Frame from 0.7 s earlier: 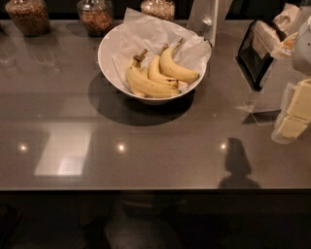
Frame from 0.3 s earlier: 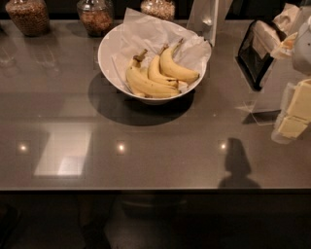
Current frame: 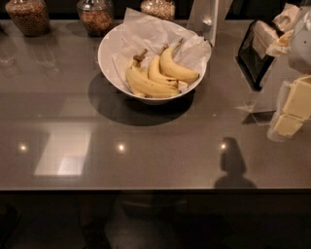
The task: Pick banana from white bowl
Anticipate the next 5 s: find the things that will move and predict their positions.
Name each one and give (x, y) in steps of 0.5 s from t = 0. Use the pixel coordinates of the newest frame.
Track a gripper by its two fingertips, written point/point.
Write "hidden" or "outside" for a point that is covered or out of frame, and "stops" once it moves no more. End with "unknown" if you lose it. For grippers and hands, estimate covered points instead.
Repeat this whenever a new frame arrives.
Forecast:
robot gripper: (277, 139)/(268, 53) (239, 123)/(233, 43) (216, 111)/(216, 37) (201, 102)/(206, 33) (185, 92)/(197, 30) (174, 79)/(192, 25) (170, 68)/(187, 28) (168, 63)/(184, 34) (166, 68)/(181, 42) (166, 73)/(180, 48) (168, 74)/(180, 51)

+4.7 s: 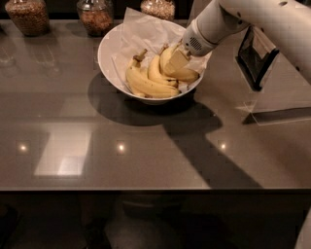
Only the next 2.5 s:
yellow banana: (176, 67) (177, 64) (178, 62) (180, 59) (181, 56) (182, 52)
robot gripper: (167, 74)/(180, 50) (169, 74)/(181, 52) (172, 73)/(182, 55) (174, 72)/(183, 55) (175, 69)/(184, 52) (176, 66)/(185, 49)

